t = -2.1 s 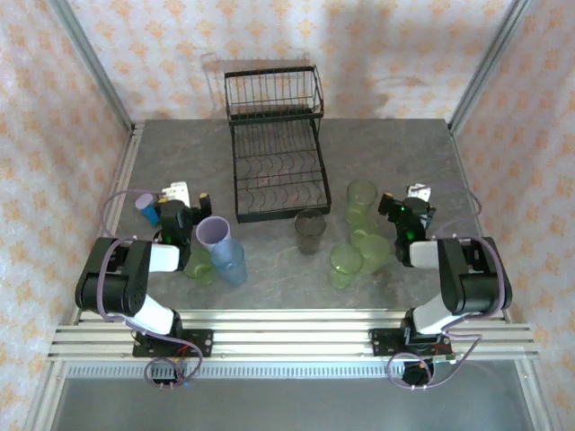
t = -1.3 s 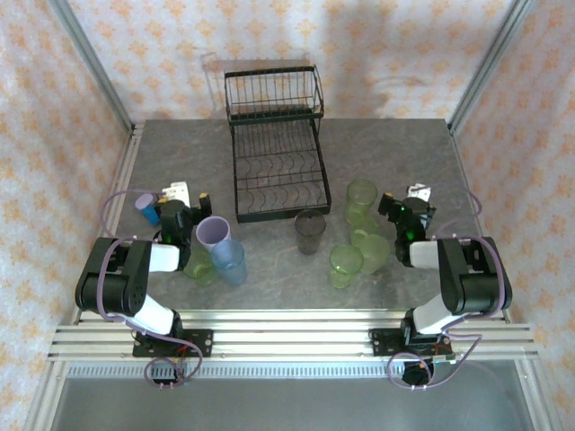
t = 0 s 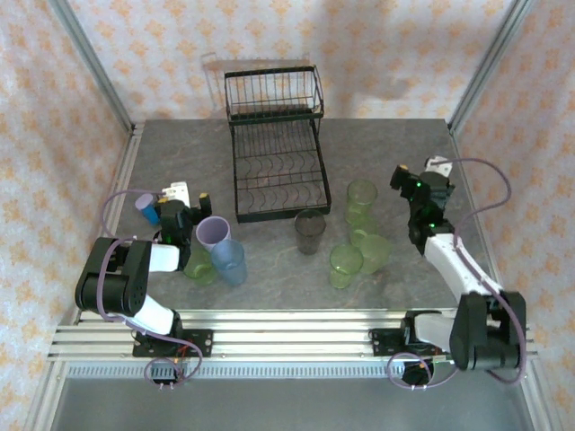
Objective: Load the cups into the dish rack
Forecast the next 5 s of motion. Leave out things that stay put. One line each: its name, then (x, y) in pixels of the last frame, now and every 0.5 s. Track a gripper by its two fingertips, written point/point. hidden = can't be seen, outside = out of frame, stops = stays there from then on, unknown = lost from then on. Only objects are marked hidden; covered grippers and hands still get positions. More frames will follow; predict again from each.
lavender plastic cup: (215, 237) (215, 237) (215, 237) (215, 237) (215, 237) (215, 237) (215, 232) (216, 205) (227, 148) (237, 112) (245, 115)
robot's left gripper: (170, 199)/(201, 196) (159, 151)/(191, 140) (183, 200)/(219, 195) (191, 218)/(226, 215) (194, 228)/(229, 225) (196, 233)/(230, 232) (201, 234)/(229, 233) (192, 201)/(221, 200) (208, 156)/(233, 154) (217, 124)/(235, 121) (228, 126)/(241, 124)
robot's right gripper: (405, 170)/(437, 181) (405, 150)/(436, 164) (399, 147)/(429, 161) (397, 148)/(427, 162) (398, 148)/(428, 162) (398, 149)/(428, 163) (400, 149)/(430, 163) (398, 149)/(427, 164) (355, 120)/(361, 140) (293, 104)/(286, 126) (262, 97)/(257, 119)

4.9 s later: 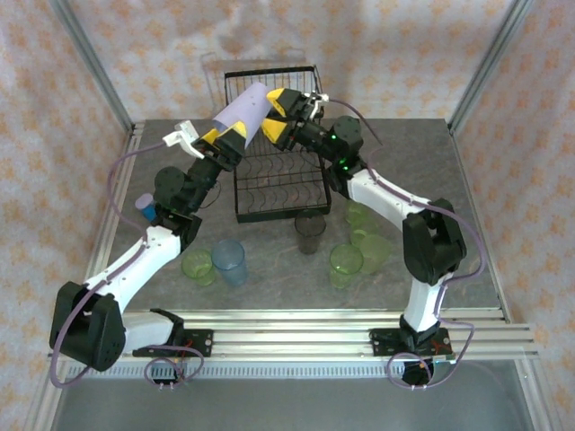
lavender plastic cup: (244, 114) (247, 118) (249, 126) (292, 154) (277, 171) (261, 149) (254, 144) stops
robot's left gripper: (226, 125)/(240, 124) (232, 128)/(244, 126) (232, 138)/(249, 135) (171, 167)/(203, 163) (160, 187)/(195, 179) (158, 190)/(192, 182) (153, 192)/(188, 183) stops
robot's right gripper: (268, 97)/(262, 121) (255, 101)/(254, 116) (255, 111)/(259, 121) (285, 144)/(302, 143) (267, 166)/(284, 160) (252, 141)/(270, 137) (244, 136)/(261, 132) (244, 142)/(261, 138) (240, 147)/(267, 141) (248, 152)/(276, 146) (256, 154)/(272, 151)

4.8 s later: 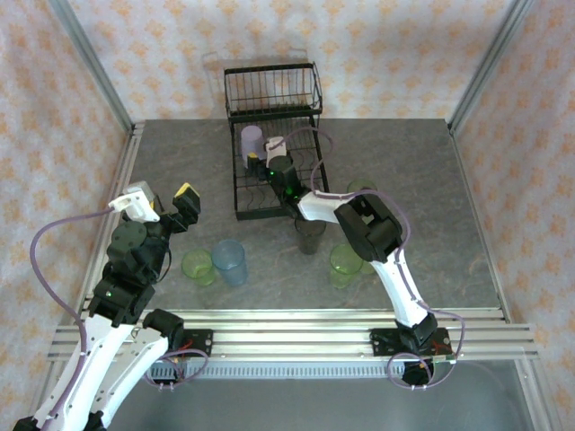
robot's left gripper: (153, 194)/(187, 185) (152, 194)/(187, 185) (149, 196)/(185, 187) (153, 200)/(189, 191) (165, 213)/(201, 204) (196, 247)/(231, 242) (210, 252)/(246, 251) (210, 253)/(245, 254) (210, 255)/(246, 257) (213, 257)/(246, 261) (216, 251)/(244, 256)
robot's right gripper: (253, 155)/(274, 151) (255, 147)/(267, 145) (248, 143)/(260, 141) (248, 154)/(264, 151) (252, 133)/(277, 130) (289, 141)/(325, 137) (300, 158)/(336, 153) (303, 158)/(339, 153) stops

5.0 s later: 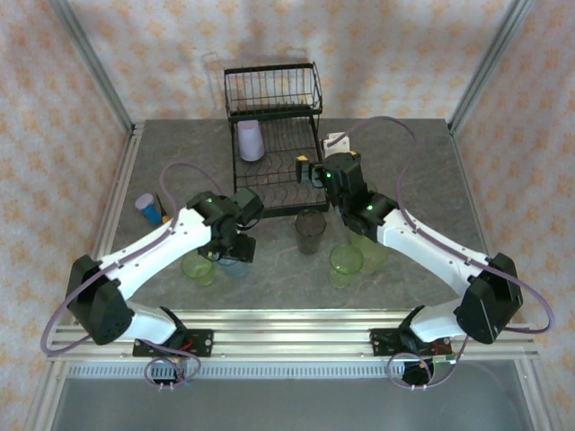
translucent blue cup: (230, 254) (229, 192) (242, 153) (245, 153) (248, 154) (252, 154) (275, 170) (281, 165) (276, 151) (274, 145) (275, 142)
robot's left gripper: (216, 251)/(244, 256) (210, 195)/(240, 199) (220, 161)/(250, 166) (222, 150)/(253, 154) (231, 151)/(260, 157) (222, 158)/(258, 167) (179, 185)/(217, 187) (166, 198)/(204, 196) stops
robot's right gripper: (305, 159)/(341, 154) (310, 133)/(337, 138) (286, 120)/(284, 140) (268, 112)/(257, 131) (258, 118)/(251, 132) (260, 126)/(258, 138) (272, 147)/(291, 146) (268, 153)/(288, 147) (263, 136)/(283, 131) (265, 130)/(285, 127) (265, 125)/(284, 123)

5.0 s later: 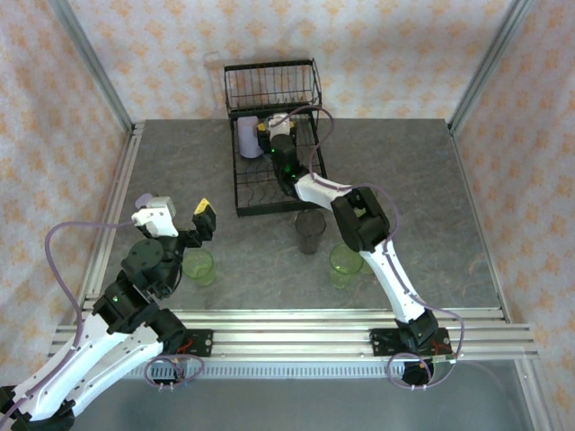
translucent blue cup: (275, 142) (277, 144) (283, 146) (287, 149) stops
robot's right gripper: (265, 125)/(284, 123) (262, 126)/(289, 123) (269, 135)/(299, 129) (275, 142)/(304, 137) (293, 119)/(316, 136) (301, 124)/(312, 152) (301, 130)/(309, 158) (300, 132)/(307, 159) (299, 131)/(306, 157) (299, 134)/(307, 157) (299, 135)/(306, 150)

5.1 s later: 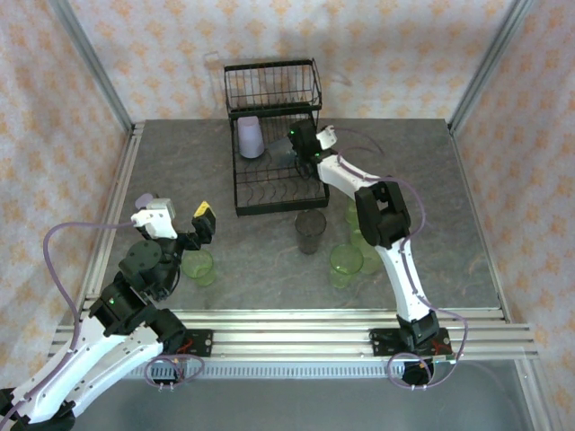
translucent blue cup: (287, 150) (283, 147) (272, 146) (257, 148) (249, 152) (247, 152) (247, 157) stops
robot's left gripper: (166, 204)/(205, 203) (167, 204)/(205, 203) (168, 204)/(206, 203) (169, 204)/(208, 203) (168, 204)/(207, 202) (168, 204)/(207, 202) (167, 204)/(206, 203) (162, 208)/(200, 206) (169, 225)/(208, 222) (178, 269)/(214, 262) (180, 271)/(216, 266)
robot's right gripper: (297, 134)/(305, 148) (284, 131)/(299, 139) (270, 140)/(287, 141) (247, 142)/(264, 137) (239, 145)/(255, 139) (236, 146)/(252, 140) (232, 148)/(256, 139) (233, 135)/(262, 126) (255, 134)/(289, 124) (282, 147)/(316, 138) (289, 145)/(323, 138)

